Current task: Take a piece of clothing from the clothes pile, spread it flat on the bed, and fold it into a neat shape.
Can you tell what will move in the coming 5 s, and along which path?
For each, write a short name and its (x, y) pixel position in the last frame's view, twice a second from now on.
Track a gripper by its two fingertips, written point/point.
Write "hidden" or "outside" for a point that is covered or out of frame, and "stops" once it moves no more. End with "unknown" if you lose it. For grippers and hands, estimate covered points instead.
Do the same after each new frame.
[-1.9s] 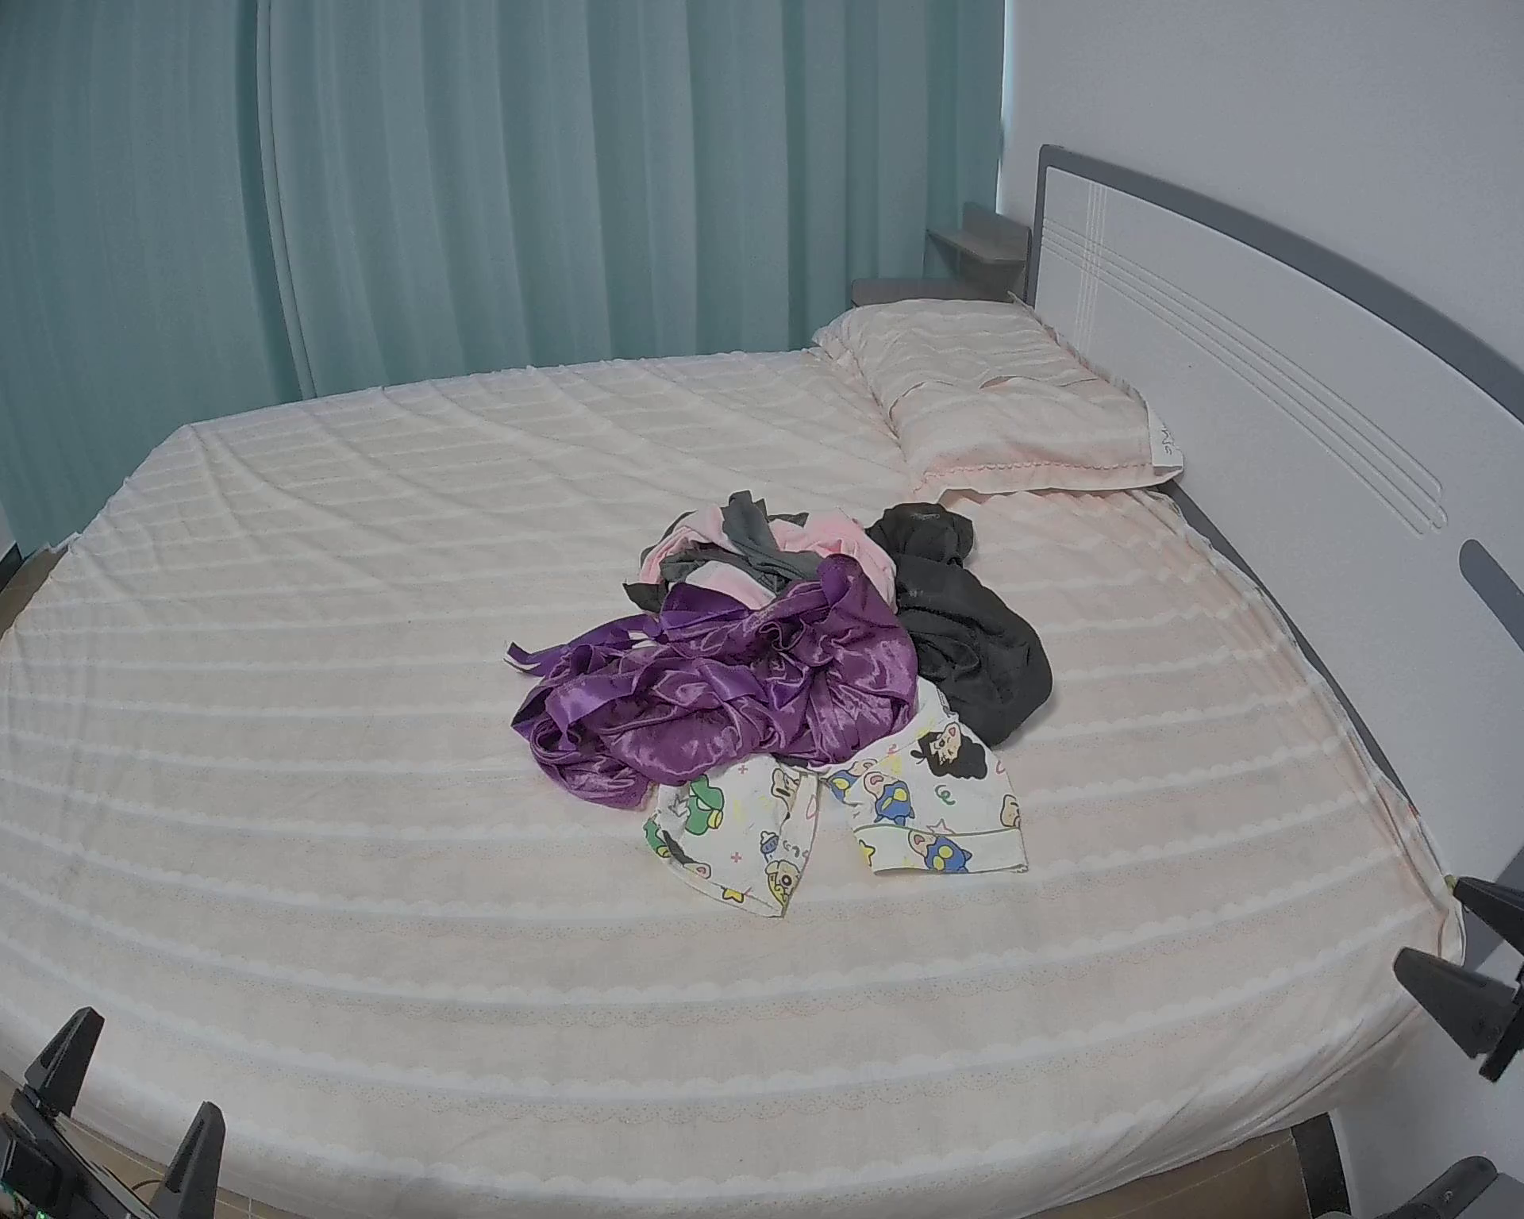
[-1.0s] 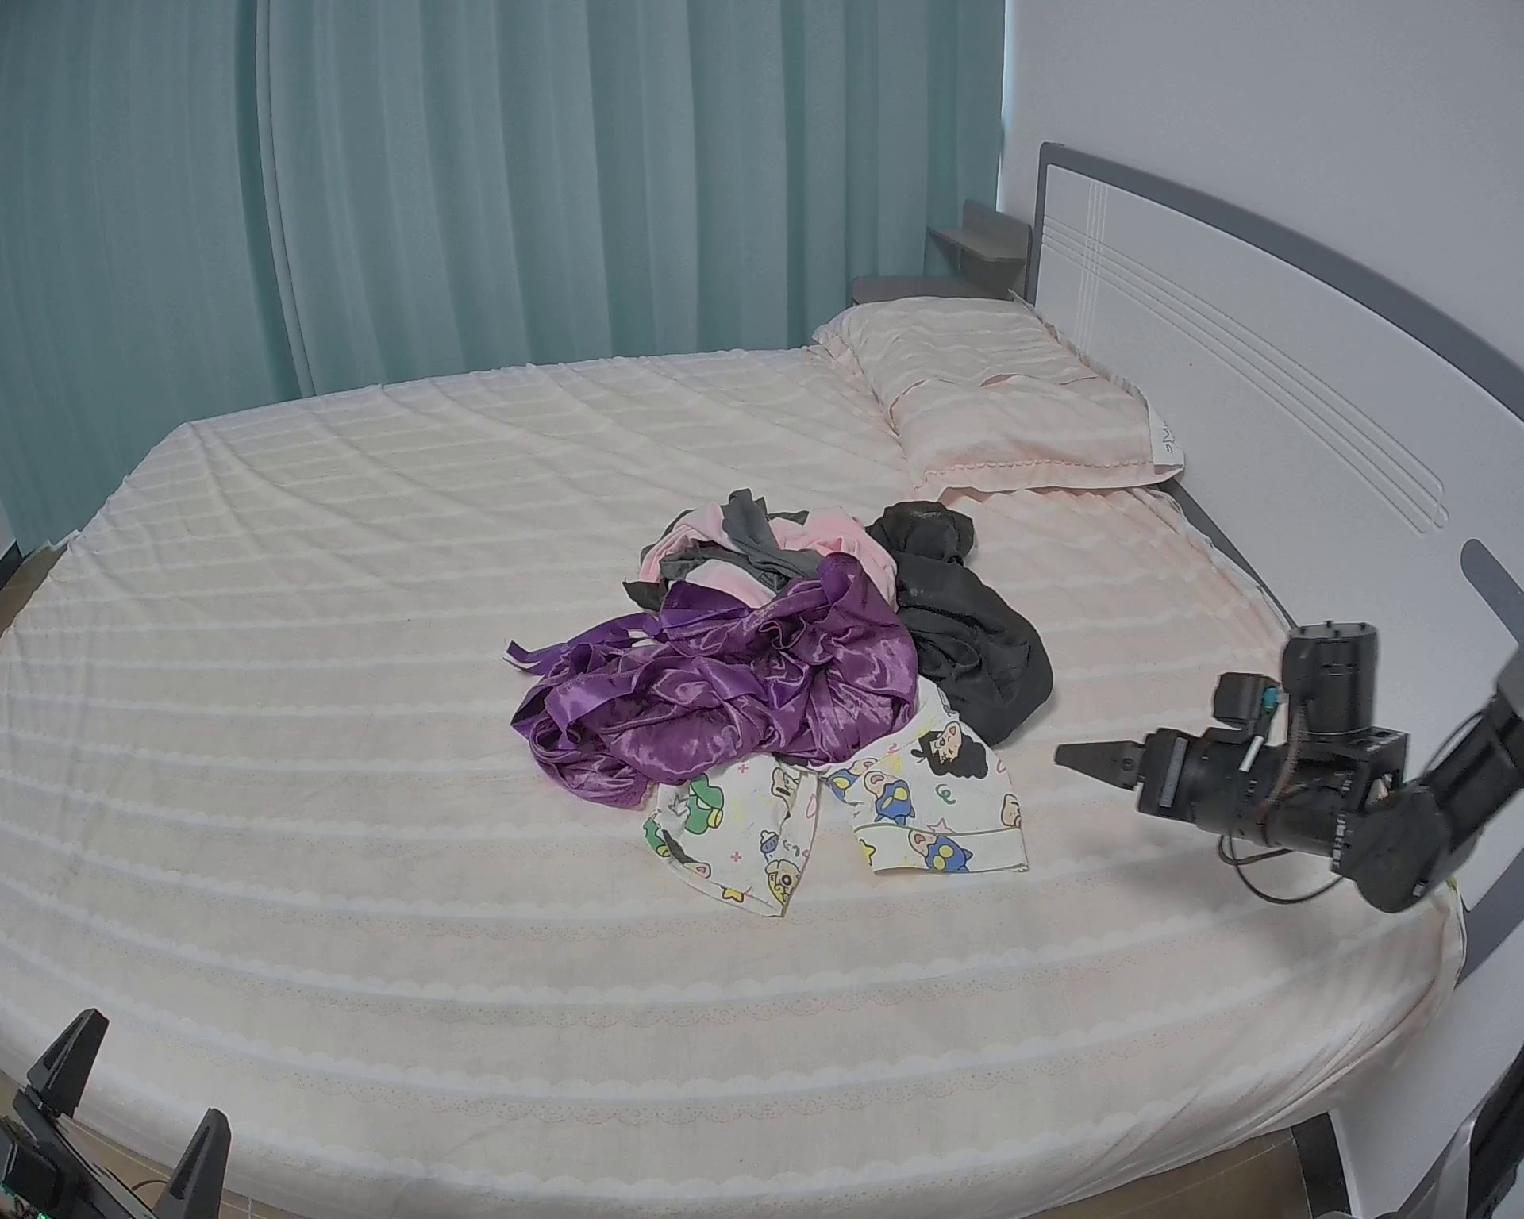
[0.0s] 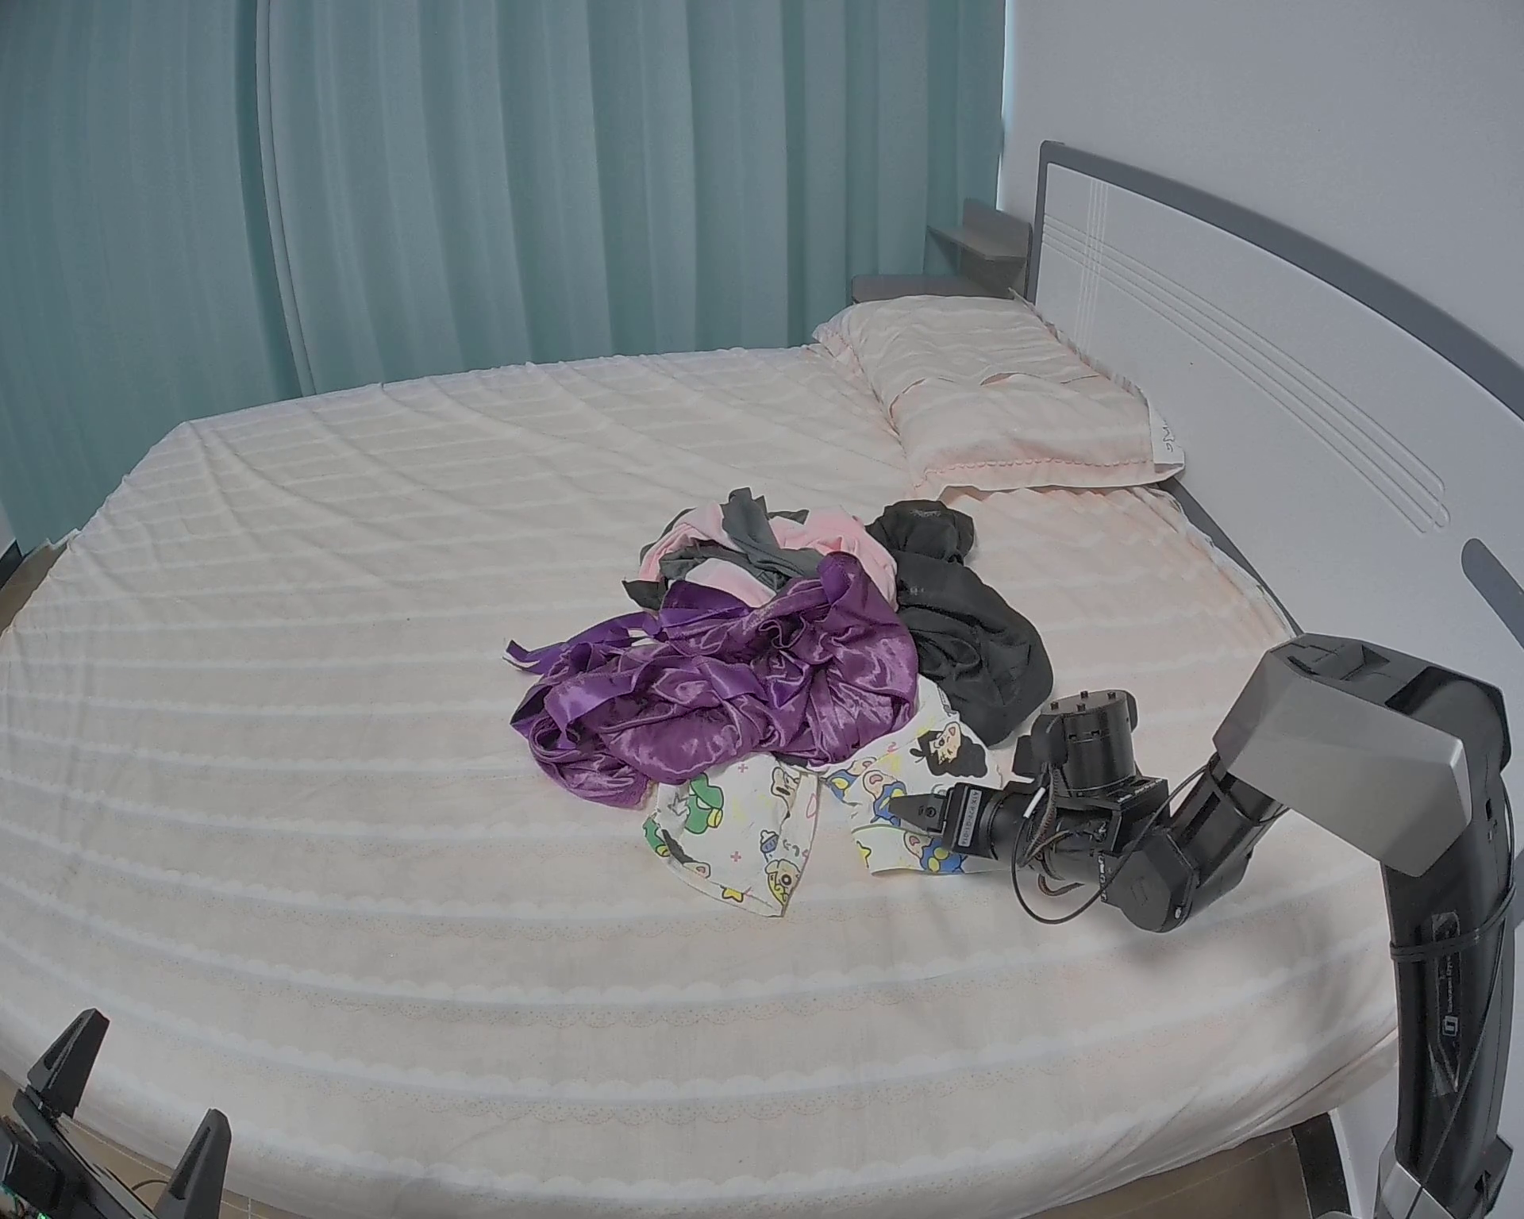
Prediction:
white cartoon-print pajama shirt: (829, 781) (826, 781) (832, 787) (838, 793) (879, 798) (920, 803) (972, 804) (1033, 802) (1043, 757) (1042, 761) (1020, 783)
purple satin garment: (719, 683) (719, 683) (723, 686) (726, 688) (722, 711) (718, 734) (707, 746) (691, 750) stops
robot's left gripper: (100, 1015)/(215, 1110) (100, 1015)/(215, 1110) (100, 1015)/(215, 1110) (82, 1002)/(193, 1098) (85, 859)/(180, 956) (334, 791)/(459, 856) (625, 810)/(766, 849) (722, 848)/(859, 875) (732, 837)/(864, 854) (751, 860)/(807, 860) (671, 807)/(679, 806)
robot's right gripper: (896, 803)/(981, 820) (888, 825)/(932, 827) (935, 824)/(942, 824) (978, 843)/(985, 845) (1011, 842)/(1016, 844) (1085, 796)/(1087, 799) (1190, 670)/(1188, 674) (1224, 598)/(1220, 603) (1210, 498)/(1206, 505) (1211, 488)/(1207, 496) (1211, 536)/(1210, 542)

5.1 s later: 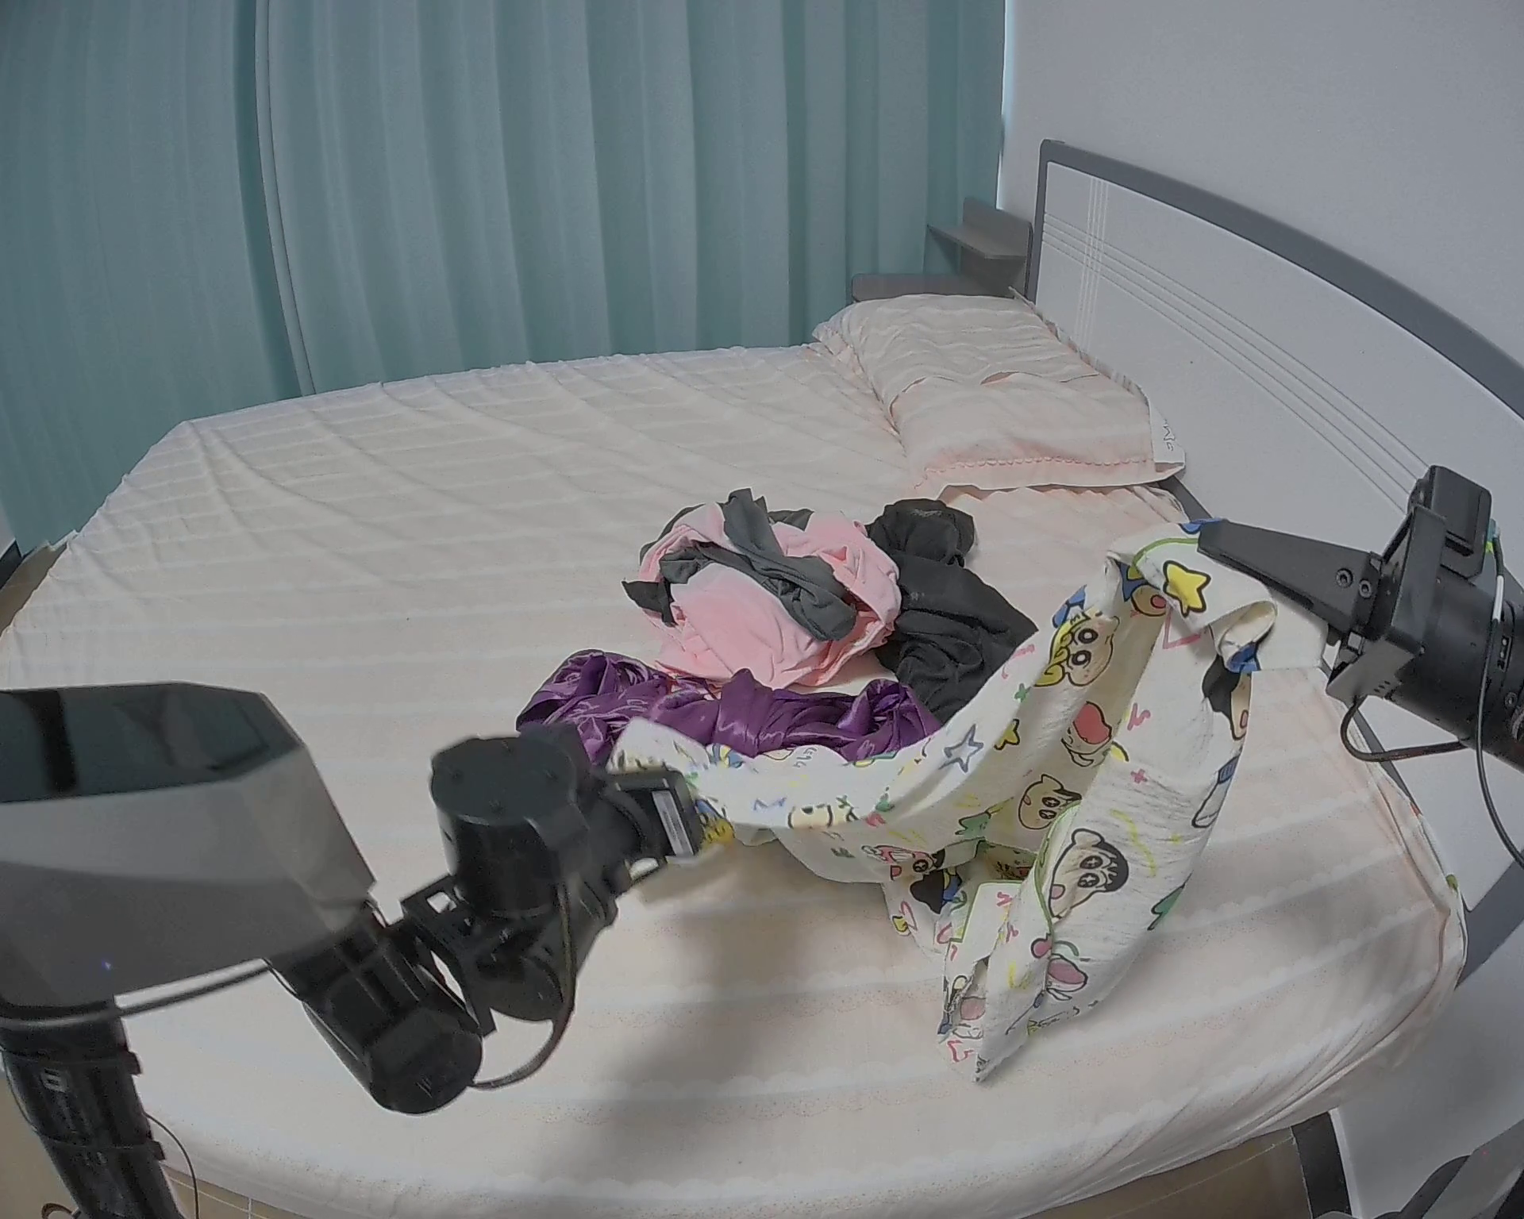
white cartoon-print pajama shirt: (1014, 788) (885, 615) (833, 681) (814, 783) (806, 792) (805, 790) (818, 792) (825, 789) (828, 792) stops
purple satin garment: (695, 748) (695, 751) (695, 752) (697, 741) (705, 694) (713, 681) (772, 681) (860, 681) (957, 679) (1051, 675) (1133, 671)
robot's left gripper: (639, 743)/(648, 742) (494, 332)/(503, 327) (429, 518)/(437, 514) (412, 730)/(420, 727) (395, 751)/(403, 748) (389, 736)/(396, 732) (378, 725)/(385, 721) (368, 713)/(374, 709) stops
robot's right gripper: (1206, 533)/(1205, 540) (1210, 270)/(1211, 278) (1163, 468)/(1166, 473) (1106, 635)/(1110, 639) (1111, 636)/(1116, 640) (1114, 633)/(1118, 637) (1124, 616)/(1128, 621) (1125, 608)/(1129, 612) (1122, 596)/(1125, 600) stops

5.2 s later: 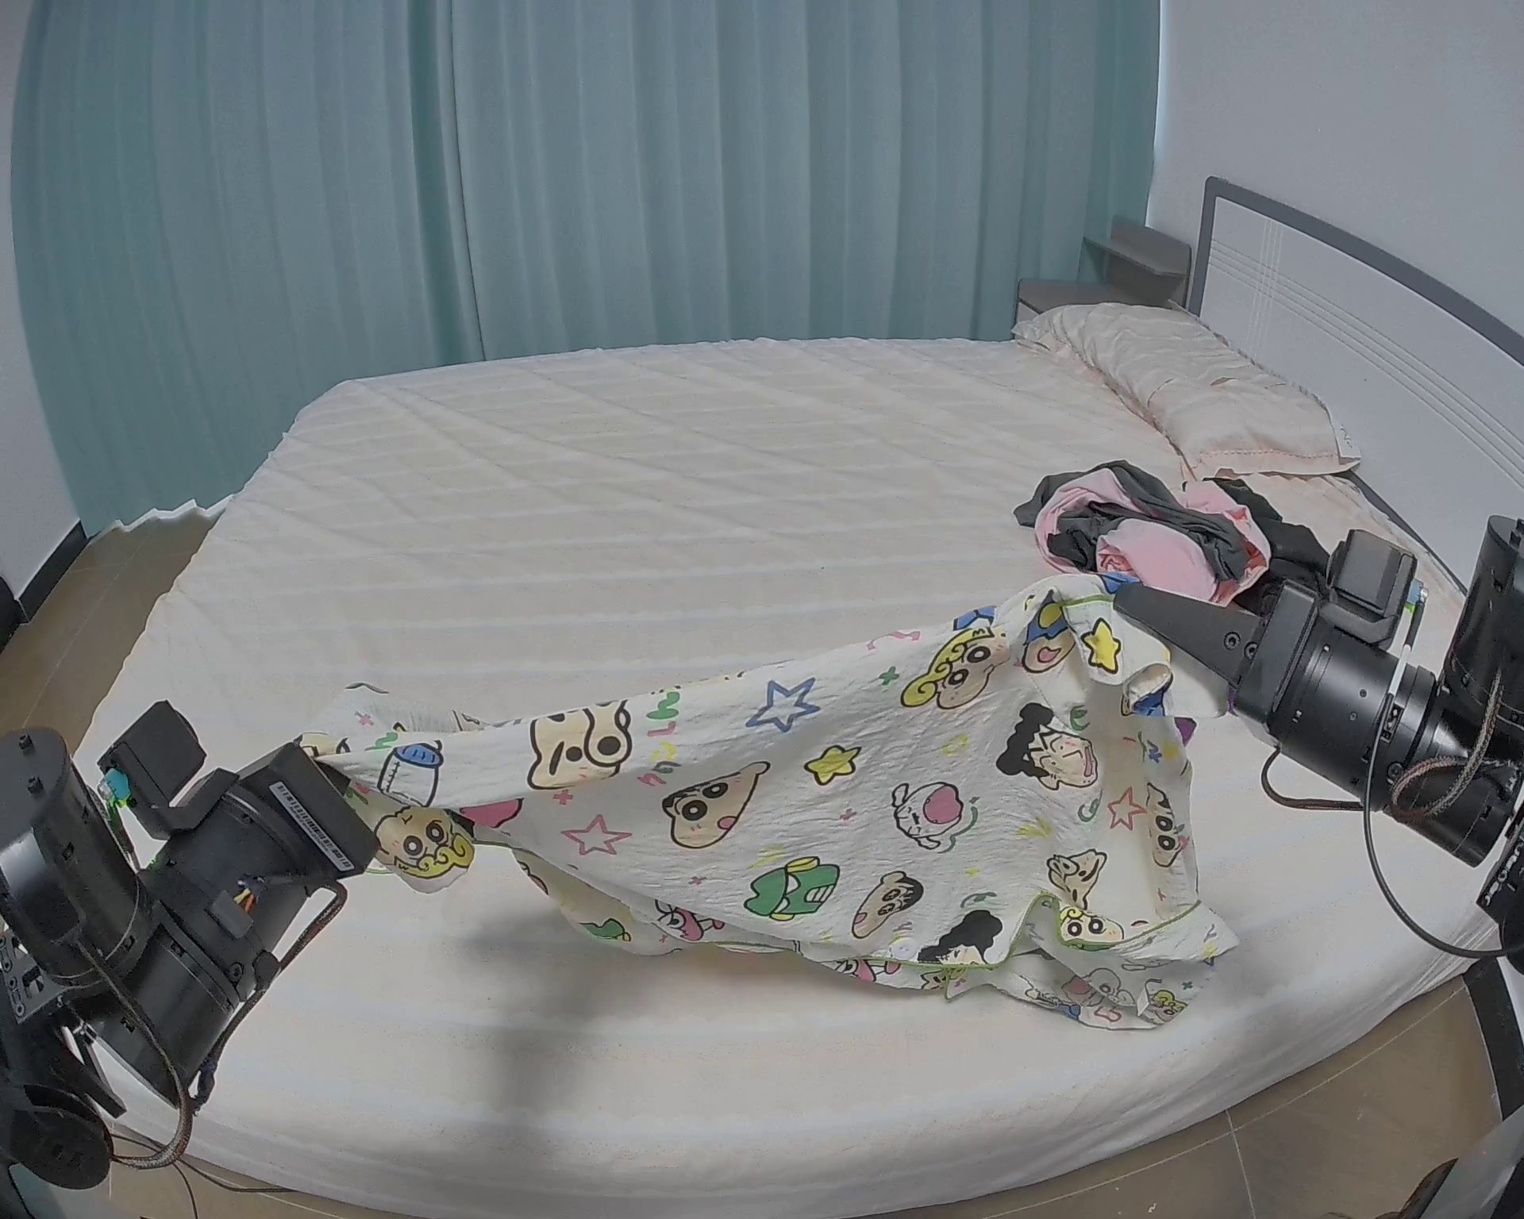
white cartoon-print pajama shirt: (831, 805) (848, 792) (843, 753) (827, 675) (820, 682) (813, 715) (809, 765) (809, 799) (809, 822) (806, 845) (806, 861)
purple satin garment: (1164, 669) (1157, 645) (1136, 613) (1134, 607) (1145, 614) (1159, 628) (1170, 658) (1186, 679) (1193, 693) stops
robot's left gripper: (362, 713)/(369, 709) (384, 735)/(391, 732) (327, 685)/(334, 682) (293, 558)/(300, 553) (377, 503)/(385, 498) (478, 528)/(485, 524) (507, 601)/(514, 598) (520, 626)/(526, 623) (504, 638)/(568, 607) (437, 633)/(523, 583) (419, 667)/(504, 617)
robot's right gripper: (1126, 593)/(1130, 597) (1177, 577)/(1180, 582) (1319, 485)/(1316, 490) (1348, 261)/(1346, 271) (1154, 285)/(1158, 292) (1068, 372)/(1073, 378) (1040, 455)/(1045, 460) (1025, 490)/(1031, 495) (990, 487)/(1039, 526) (1003, 443)/(1065, 510) (995, 568)/(1068, 621)

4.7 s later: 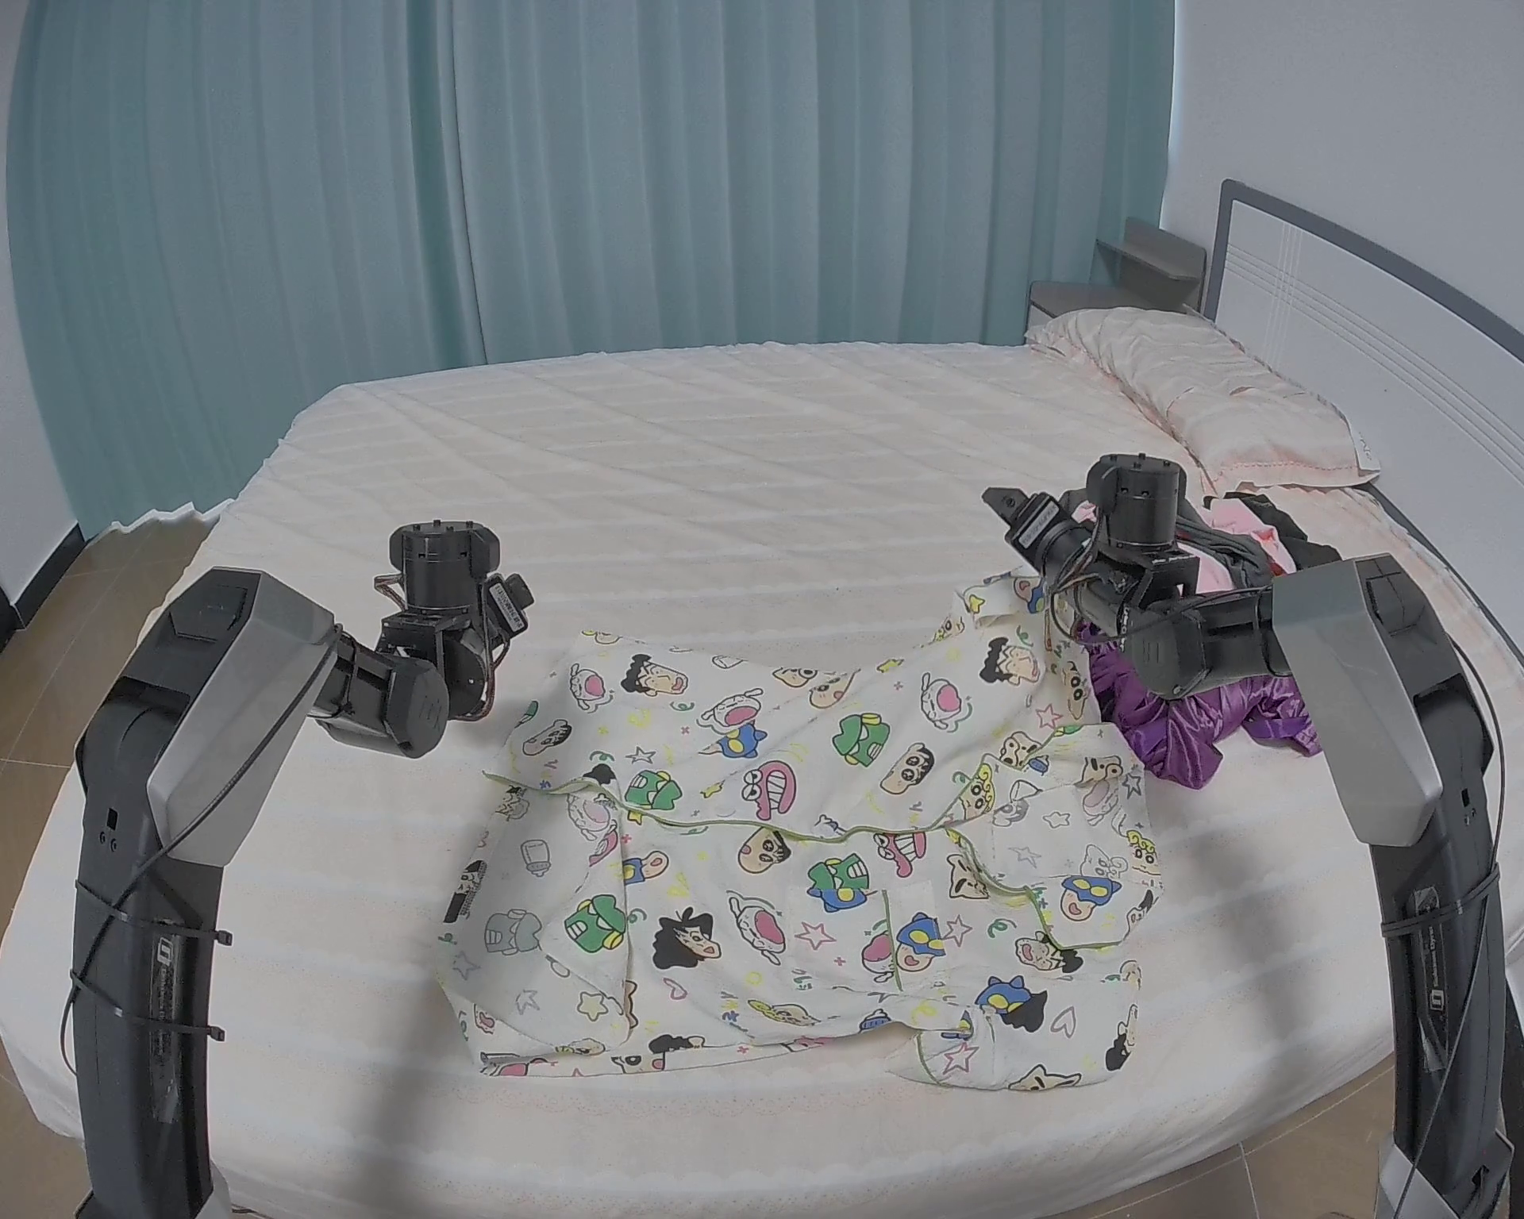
purple satin garment: (1193, 693) (1193, 693) (1193, 693) (1193, 693) (1195, 691) (1203, 684) (1214, 679) (1233, 682) (1244, 683) stops
robot's left gripper: (424, 637)/(508, 587) (421, 685)/(508, 633) (406, 738)/(494, 678) (410, 772)/(496, 702) (415, 810)/(495, 730) (422, 832)/(494, 742) (413, 837)/(484, 747) (413, 840)/(484, 750) (415, 850)/(487, 761) (461, 934)/(543, 859) (526, 965)/(614, 899)
robot's right gripper: (994, 497)/(1058, 562) (1008, 578)/(1079, 635) (1027, 596)/(1083, 676) (1074, 589)/(1131, 674) (1128, 664)/(1191, 739) (1125, 676)/(1170, 729) (1267, 605)/(1270, 610) (1285, 612)/(1328, 677) (1294, 676)/(1353, 734) (1216, 762)/(1281, 819) (1181, 780)/(1241, 846)

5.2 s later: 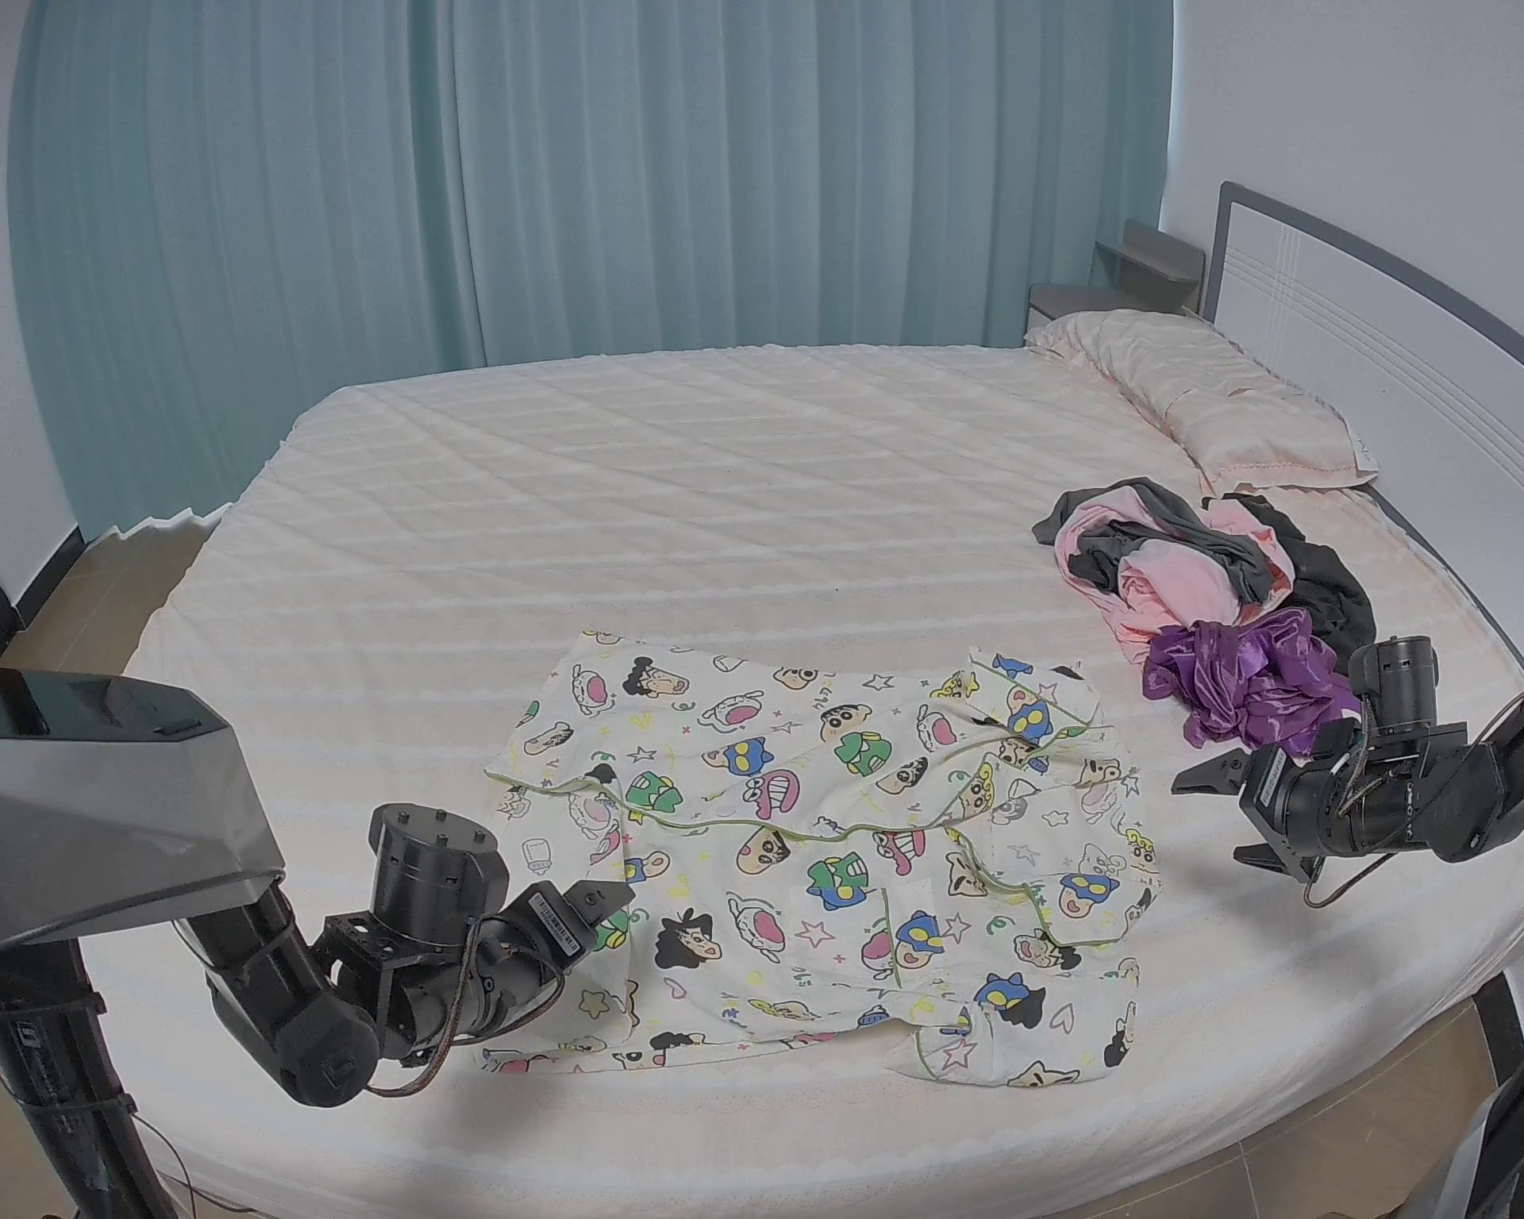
robot's left gripper: (540, 964)/(625, 894) (564, 928)/(573, 920) (495, 826)/(498, 822) (454, 811)/(469, 792) (406, 919)/(459, 839) (426, 990)/(489, 919) (403, 1015)/(486, 967) (405, 1037)/(493, 999) (431, 1038)/(437, 1037) (411, 1042)/(416, 1040) (410, 1036)/(415, 1035)
robot's right gripper: (1179, 784)/(1238, 851) (1178, 787)/(1237, 853) (1178, 788)/(1237, 854) (1172, 798)/(1232, 863) (1154, 830)/(1216, 891) (1157, 839)/(1218, 898) (1160, 831)/(1221, 889) (1160, 831)/(1221, 889) (1140, 873)/(1207, 922) (1077, 984)/(1157, 1007) (1090, 980)/(1101, 984)

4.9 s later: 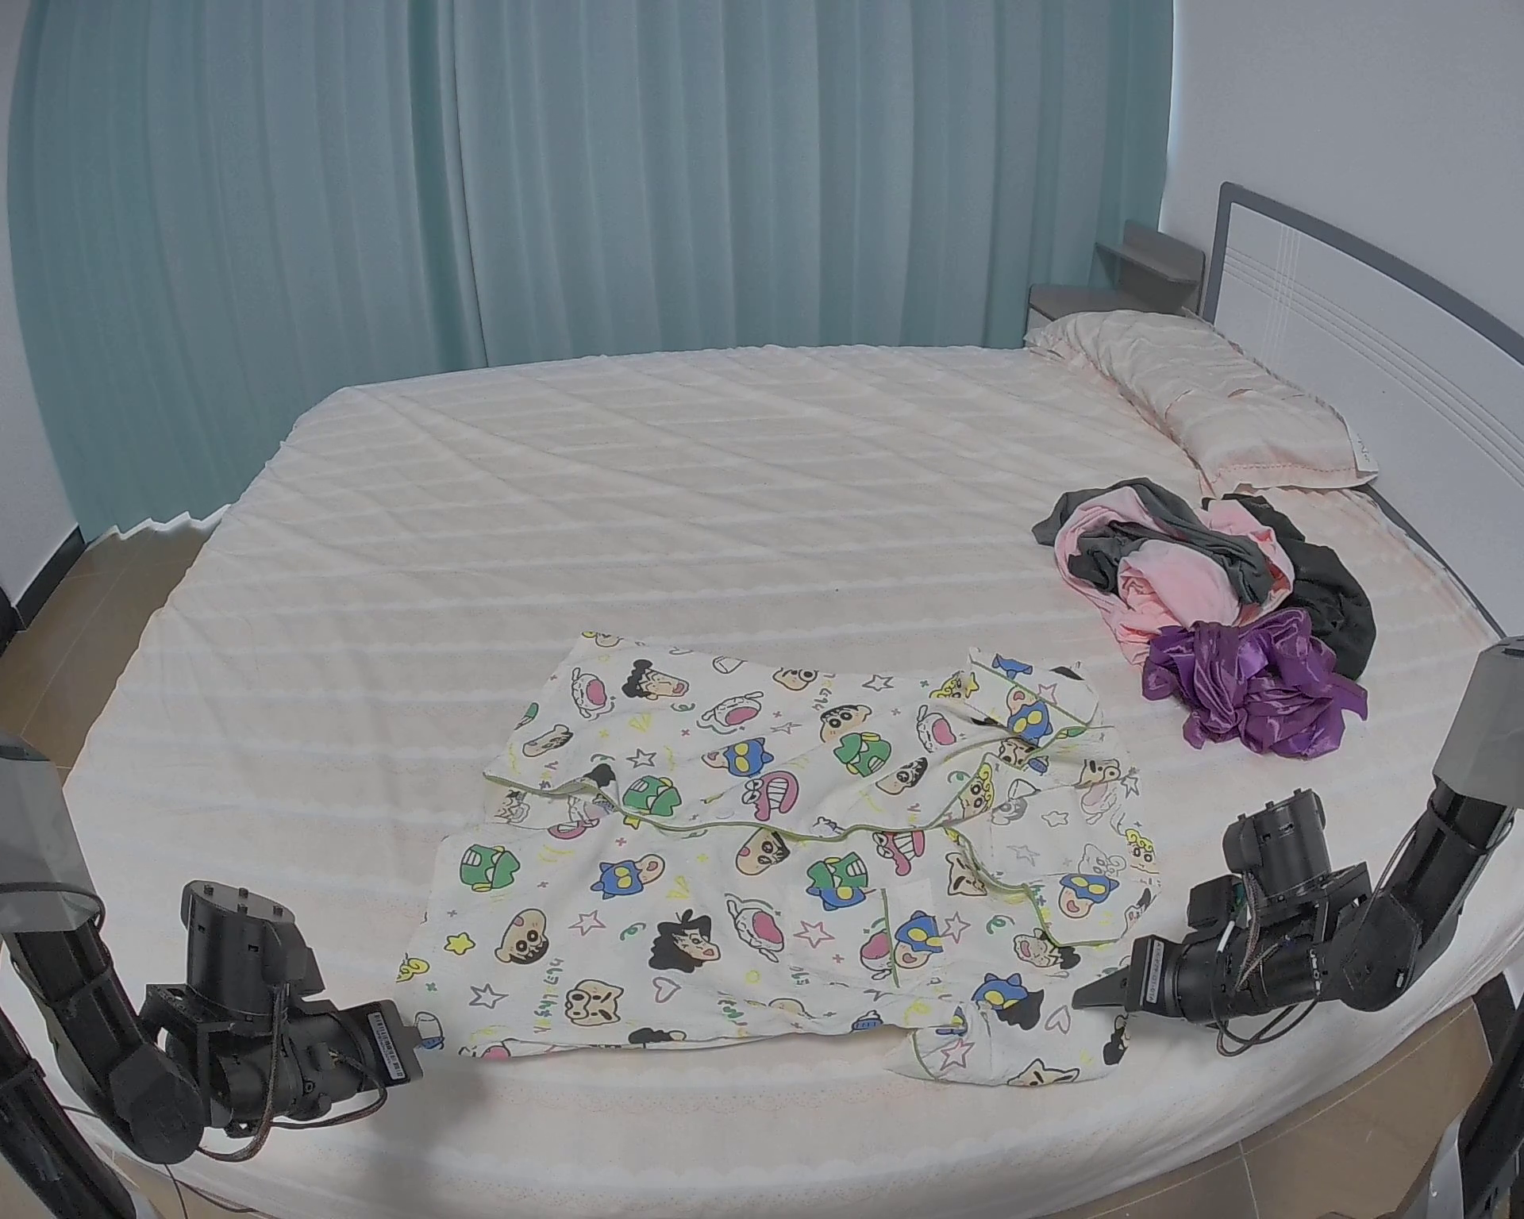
white cartoon-print pajama shirt: (793, 864) (786, 850) (783, 845) stops
robot's left gripper: (410, 1036)/(415, 1035) (410, 1026)/(416, 1024) (420, 1011)/(425, 1009) (419, 1008)/(424, 1006) (419, 1008)/(424, 1006) (416, 1001)/(421, 999) (402, 972)/(407, 969) stops
robot's right gripper: (1077, 996)/(1113, 1006) (1111, 869)/(1114, 871) (1053, 786)/(1116, 832) (1081, 843)/(1148, 883) (1053, 919)/(1103, 927) (1069, 869)/(1073, 870) (1039, 830)/(1097, 851) (1083, 892)/(1159, 898) (1042, 975)/(1118, 950) (998, 975)/(1076, 945) (1060, 981)/(1066, 979)

